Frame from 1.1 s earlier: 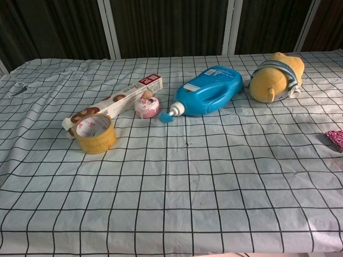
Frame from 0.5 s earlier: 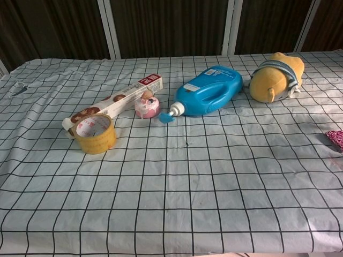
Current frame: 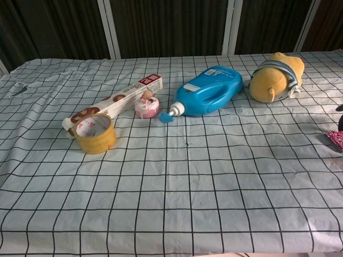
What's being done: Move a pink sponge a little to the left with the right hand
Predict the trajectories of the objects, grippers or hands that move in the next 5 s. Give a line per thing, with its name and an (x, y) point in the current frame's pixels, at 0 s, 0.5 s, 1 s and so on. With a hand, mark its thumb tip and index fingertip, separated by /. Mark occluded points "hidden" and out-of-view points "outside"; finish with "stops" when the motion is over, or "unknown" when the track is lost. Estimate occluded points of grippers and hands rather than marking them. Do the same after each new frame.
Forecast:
pink patterned sponge: (340, 140) (340, 140) (336, 136) (311, 139) (284, 150) stops
pink patterned sponge: hidden (340, 143) (340, 143) (340, 143) (340, 143) (340, 143) (340, 143) (340, 143) (340, 143) (339, 142) (335, 158)
right robot hand: (342, 151)/(340, 131) (342, 150)/(342, 133) (340, 147)/(334, 127) (319, 150)/(300, 127) (306, 158)/(290, 134) (342, 150)/(337, 126) outside outside outside (342, 153)/(342, 130) (342, 173)/(333, 146)

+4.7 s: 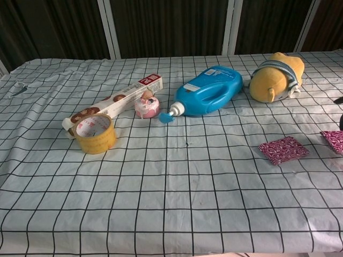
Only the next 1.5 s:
pink patterned sponge: (339, 141) (332, 170) (331, 176) (331, 176)
right robot hand: (342, 153)/(342, 130) (341, 186)/(326, 157) (342, 169)/(322, 140) outside

